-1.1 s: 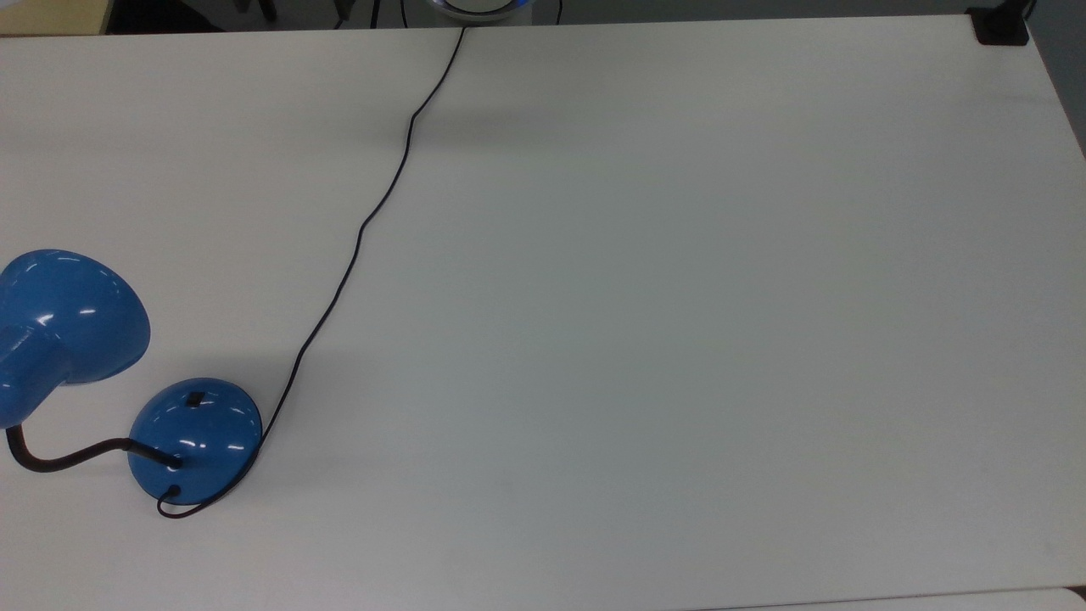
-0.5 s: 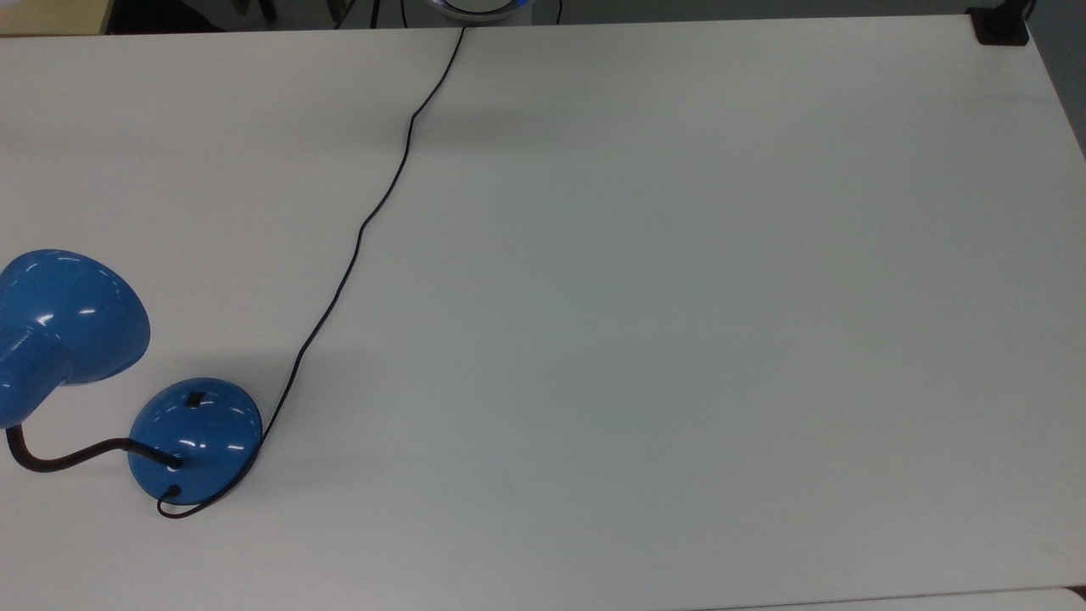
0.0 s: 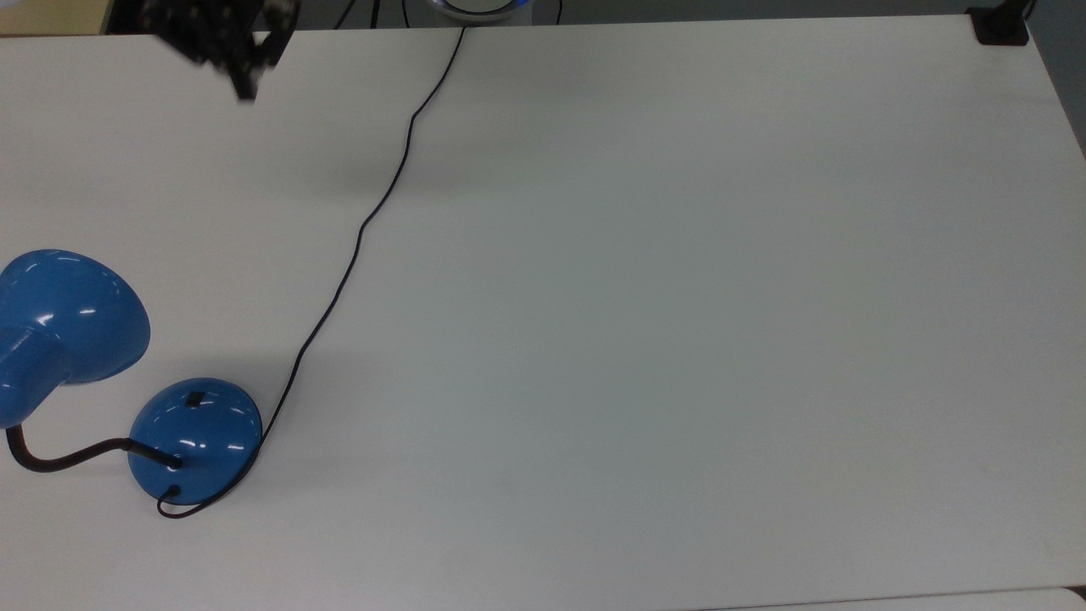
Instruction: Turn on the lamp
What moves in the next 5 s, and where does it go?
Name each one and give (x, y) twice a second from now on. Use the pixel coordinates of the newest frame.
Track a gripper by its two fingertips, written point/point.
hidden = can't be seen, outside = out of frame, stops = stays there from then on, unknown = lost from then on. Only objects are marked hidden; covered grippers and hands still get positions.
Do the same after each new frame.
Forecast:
gripper: (244, 90)/(255, 90) (196, 271)/(196, 271) (175, 347)/(176, 347) (174, 381)/(175, 381) (182, 393)/(182, 393) (187, 398)/(188, 398) (191, 402)/(191, 402) (190, 407)/(191, 407) (191, 409)/(191, 409) (172, 409)/(173, 409) (177, 407)/(178, 407)

